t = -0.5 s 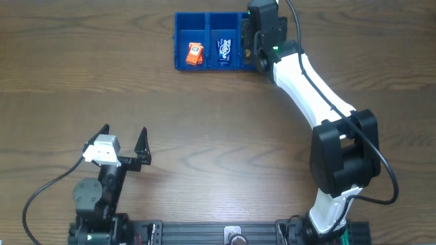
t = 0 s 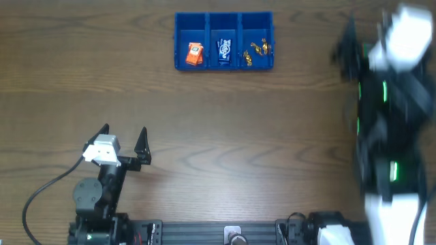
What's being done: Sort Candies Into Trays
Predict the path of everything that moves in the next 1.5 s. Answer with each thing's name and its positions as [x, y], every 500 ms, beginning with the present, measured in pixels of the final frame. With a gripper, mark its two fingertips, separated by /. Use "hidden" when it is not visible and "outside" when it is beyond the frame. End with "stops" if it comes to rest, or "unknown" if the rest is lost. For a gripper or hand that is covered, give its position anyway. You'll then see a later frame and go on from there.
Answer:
robot's right gripper: [353, 8]/[407, 19] [322, 115]/[364, 120] [307, 121]/[345, 123] [307, 121]/[345, 123]

